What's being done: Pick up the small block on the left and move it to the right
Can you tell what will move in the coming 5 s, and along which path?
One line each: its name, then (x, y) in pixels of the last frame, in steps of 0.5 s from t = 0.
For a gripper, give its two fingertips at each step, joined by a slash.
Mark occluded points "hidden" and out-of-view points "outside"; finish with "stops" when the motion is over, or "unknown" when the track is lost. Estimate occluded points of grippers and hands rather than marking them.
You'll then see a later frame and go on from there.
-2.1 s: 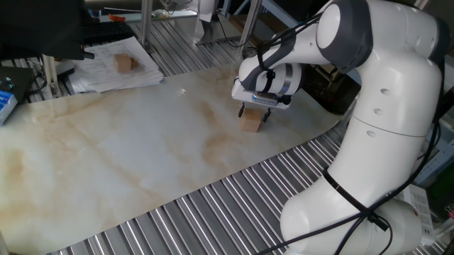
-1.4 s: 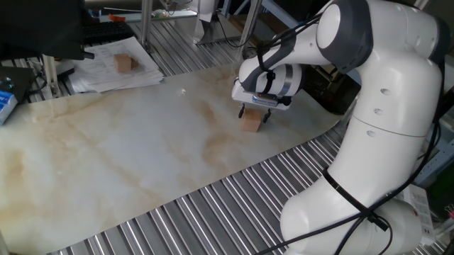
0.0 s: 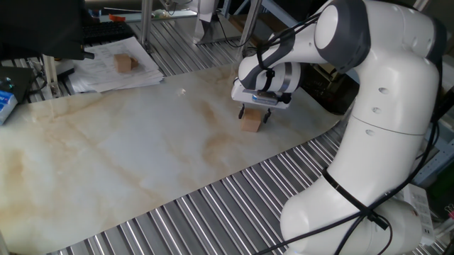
wooden cube: (251, 120) (251, 120) (251, 120) (251, 120) (251, 120) (251, 120) (253, 120) (253, 120) (255, 117) (257, 114) (257, 110)
gripper: (262, 122)/(241, 118) (262, 122)/(241, 118) (262, 122)/(241, 118) (262, 121)/(241, 118) (262, 121)/(241, 118) (262, 121)/(241, 118) (262, 121)/(241, 118) (259, 120)/(245, 118) (262, 116)/(248, 115) (263, 114)/(249, 113) (264, 110)/(250, 109)

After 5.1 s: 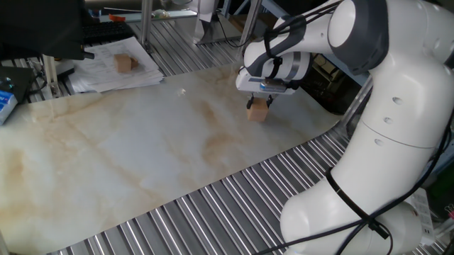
wooden cube: (258, 109) (258, 105) (259, 105) (259, 105) (258, 104) (258, 104) (258, 104) (258, 105) (258, 106) (256, 105) (249, 104)
gripper: (264, 109)/(250, 108) (265, 105)/(251, 104) (265, 104)/(251, 104) (265, 104)/(251, 104) (265, 102)/(251, 105) (264, 102)/(252, 105) (264, 101)/(252, 106) (264, 102)/(251, 105) (264, 104)/(251, 106) (261, 103)/(249, 105) (256, 102)/(243, 104)

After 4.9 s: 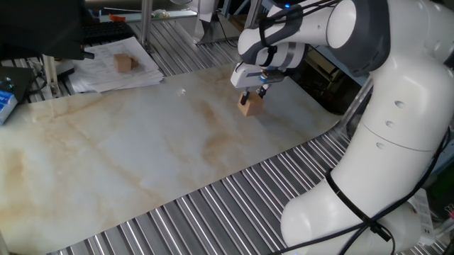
wooden cube: (250, 103) (243, 106) (236, 109) (228, 114) (222, 121) (219, 126) (215, 135) (213, 138) (213, 141) stops
gripper: (259, 102)/(246, 104) (251, 102)/(239, 104) (244, 106)/(231, 109) (236, 111)/(222, 114) (230, 117)/(216, 119) (227, 121)/(213, 125) (224, 130)/(209, 134) (221, 135)/(205, 139) (220, 140)/(204, 143) stops

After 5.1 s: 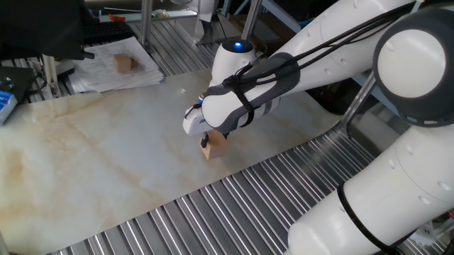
wooden cube: (214, 145) (214, 145) (213, 145) (211, 148) (202, 159) (189, 164) (180, 159) (173, 155) (166, 155) (162, 152) (154, 146)
gripper: (221, 140)/(205, 145) (220, 138)/(206, 146) (220, 138)/(206, 146) (218, 142)/(205, 149) (213, 150)/(199, 157) (199, 159)/(183, 166) (188, 151)/(171, 157) (181, 151)/(164, 156) (175, 152)/(157, 157) (169, 145)/(151, 149) (163, 143)/(144, 147)

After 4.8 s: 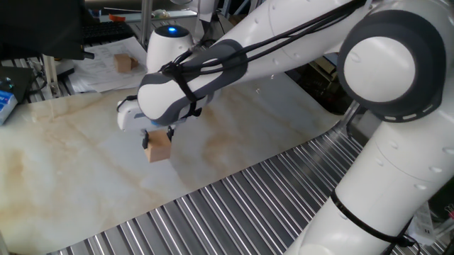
wooden cube: (157, 146) (150, 147) (145, 149) (143, 150) (142, 149) (142, 150) (144, 153) (145, 154) (145, 157) (145, 159) (144, 160)
gripper: (167, 142)/(149, 146) (159, 144)/(140, 148) (154, 146)/(134, 150) (151, 145)/(132, 149) (150, 143)/(132, 149) (150, 144)/(132, 150) (151, 146)/(133, 152) (152, 150)/(135, 155) (153, 149)/(135, 154) (152, 153)/(134, 159) (151, 154)/(133, 161)

